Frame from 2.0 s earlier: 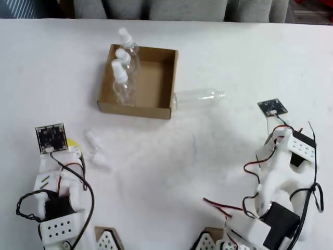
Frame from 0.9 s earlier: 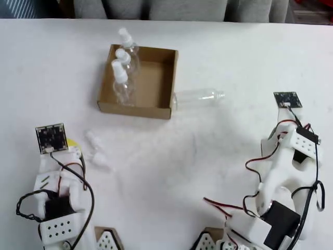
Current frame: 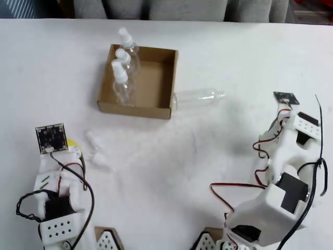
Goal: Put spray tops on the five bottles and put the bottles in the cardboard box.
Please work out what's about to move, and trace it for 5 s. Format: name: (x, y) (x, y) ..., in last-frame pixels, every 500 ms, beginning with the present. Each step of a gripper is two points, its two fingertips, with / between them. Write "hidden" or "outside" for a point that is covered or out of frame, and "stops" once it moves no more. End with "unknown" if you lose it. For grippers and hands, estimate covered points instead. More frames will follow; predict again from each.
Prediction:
clear plastic bottle: hidden hidden hidden hidden hidden hidden hidden hidden hidden (210, 139) (173, 131)
white spray top: (94, 141) (94, 141) (94, 141) (94, 141) (94, 141) (94, 141) (94, 141) hidden hidden (95, 85) (93, 70)
left gripper: (68, 146)/(73, 144) (68, 146)/(73, 144) (68, 146)/(73, 144) (69, 148)/(76, 146) (76, 146)/(90, 141) (81, 146)/(96, 137) (85, 146)/(102, 134) (91, 144)/(97, 139) (87, 111)/(96, 104) (92, 87)/(105, 80) (84, 69)/(103, 62)
right gripper: (260, 148)/(281, 151) (262, 149)/(283, 156) (260, 146)/(277, 153) (234, 154)/(253, 157) (224, 158)/(245, 159) (224, 158)/(245, 159) (224, 158)/(245, 159) (224, 158)/(245, 159) (223, 157)/(243, 157) (198, 132)/(221, 128) (158, 129)/(180, 116)

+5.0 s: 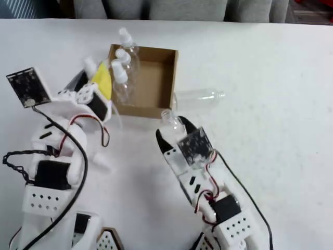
clear plastic bottle: (173, 131) (176, 130) (179, 130) (182, 129) (182, 129) (184, 129) (186, 129) (187, 129) (187, 129) (191, 128) (195, 123)
white spray top: (93, 70) (114, 58) (136, 47) (158, 35) (164, 53) (174, 73) (182, 92) (183, 98) (184, 102) (190, 101) (195, 94)
left gripper: (84, 69)/(103, 62) (106, 58)/(126, 52) (128, 46)/(150, 41) (150, 35)/(173, 31) (156, 52)/(177, 49) (167, 71)/(186, 71) (175, 88)/(193, 91) (176, 94)/(197, 99) (165, 94)/(184, 100) (124, 97)/(142, 96) (88, 114)/(103, 109)
right gripper: (158, 129)/(180, 116) (160, 127)/(183, 115) (162, 125)/(185, 114) (164, 123)/(188, 113) (165, 123)/(188, 113) (166, 124)/(189, 114) (168, 126)/(192, 115) (169, 126)/(193, 115) (169, 125)/(192, 114) (175, 120)/(199, 111) (179, 113)/(203, 106)

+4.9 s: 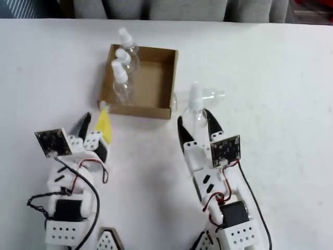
clear plastic bottle: (196, 126) (190, 111) (185, 96) (181, 81) (179, 66) (175, 54) (171, 55) (160, 63) (155, 69) (155, 72) (157, 77)
white spray top: (196, 97) (192, 82) (187, 67) (185, 53) (184, 40) (181, 29) (176, 29) (161, 38) (153, 46) (152, 49) (155, 53)
left gripper: (89, 112)/(105, 107) (84, 122)/(98, 118) (79, 132)/(91, 130) (79, 138)/(90, 137) (83, 141)/(92, 140) (86, 144)/(94, 143) (86, 144)/(94, 143) (86, 144)/(94, 143) (86, 144)/(94, 143) (84, 143)/(93, 142) (71, 130)/(82, 128)
right gripper: (180, 116)/(204, 108) (174, 103)/(199, 95) (167, 90)/(194, 81) (165, 75)/(190, 67) (164, 59)/(187, 54) (162, 46)/(184, 43) (158, 46)/(179, 42) (147, 55)/(168, 50) (142, 63)/(163, 56) (142, 66)/(164, 59) (143, 69)/(167, 63)

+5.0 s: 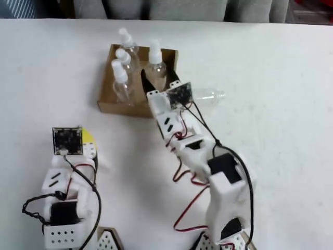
cardboard box: (139, 82) (139, 82) (139, 82) (139, 82) (139, 82) (139, 82) (138, 83) (137, 86) (138, 97) (138, 109) (139, 110)
clear plastic bottle: (157, 77) (165, 86) (176, 95) (185, 103) stops
white spray top: (155, 53) (166, 59) (179, 70) (188, 78) stops
clear bottle with spray top: (129, 51) (129, 51) (129, 51) (129, 51) (129, 51) (129, 51) (127, 52) (126, 55) (127, 67) (127, 80) (127, 81)
clear bottle with spray top: (128, 64) (128, 64) (128, 64) (128, 64) (128, 64) (128, 64) (126, 66) (125, 70) (126, 83) (126, 96) (126, 98)
clear bottle with spray top: (123, 85) (123, 85) (123, 85) (123, 85) (124, 85) (125, 86) (124, 88) (123, 91) (125, 104) (126, 118) (132, 118)
left gripper: (71, 130)/(82, 128) (71, 111)/(84, 109) (81, 88)/(95, 86) (90, 69)/(105, 69) (98, 75)/(113, 77) (104, 79)/(113, 82) (105, 81)/(111, 83) (104, 85)/(110, 87) (105, 97)/(110, 99) (104, 109)/(110, 111) (103, 120)/(120, 123)
right gripper: (143, 69)/(167, 63) (150, 76)/(175, 69) (161, 86)/(186, 79) (170, 94)/(195, 86) stops

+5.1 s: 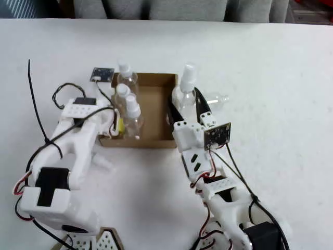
clear plastic bottle: (185, 103) (185, 103) (185, 103) (185, 103) (185, 103) (176, 92) (171, 84) (167, 79) (160, 81) stops
white spray top: (188, 78) (188, 78) (188, 78) (188, 78) (188, 78) (179, 67) (173, 59) (169, 55) (159, 59) stops
left gripper: (103, 122)/(122, 126) (99, 120)/(118, 123) (95, 118)/(114, 120) (88, 124)/(105, 126) (78, 136)/(93, 137) (79, 149)/(91, 150) (79, 152)/(89, 151) stops
right gripper: (170, 94)/(195, 86) (170, 94)/(195, 86) (170, 94)/(195, 86) (170, 94)/(195, 86) (170, 94)/(195, 86) (162, 82)/(186, 76) (157, 74)/(180, 68) (154, 69)/(176, 63) (147, 72)/(168, 65) stops

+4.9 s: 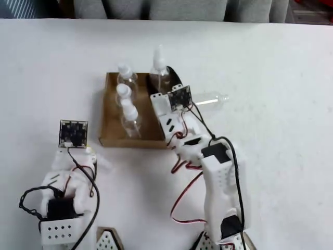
clear plastic bottle: (160, 81) (160, 81) (159, 82) (157, 82) (155, 83) (153, 83) (155, 87) (155, 87) (157, 87) stops
white spray top: (159, 59) (159, 58) (156, 59) (153, 60) (151, 60) (148, 61) (152, 67) (152, 67) (156, 68) stops
right gripper: (147, 74)/(168, 66) (147, 73)/(168, 65) (146, 74)/(166, 65) (144, 76)/(164, 67) (142, 77)/(163, 68) (140, 79)/(161, 70) (142, 82)/(165, 74) (142, 82)/(166, 75) (142, 83)/(170, 76) (143, 83)/(174, 76) (143, 80)/(172, 71)

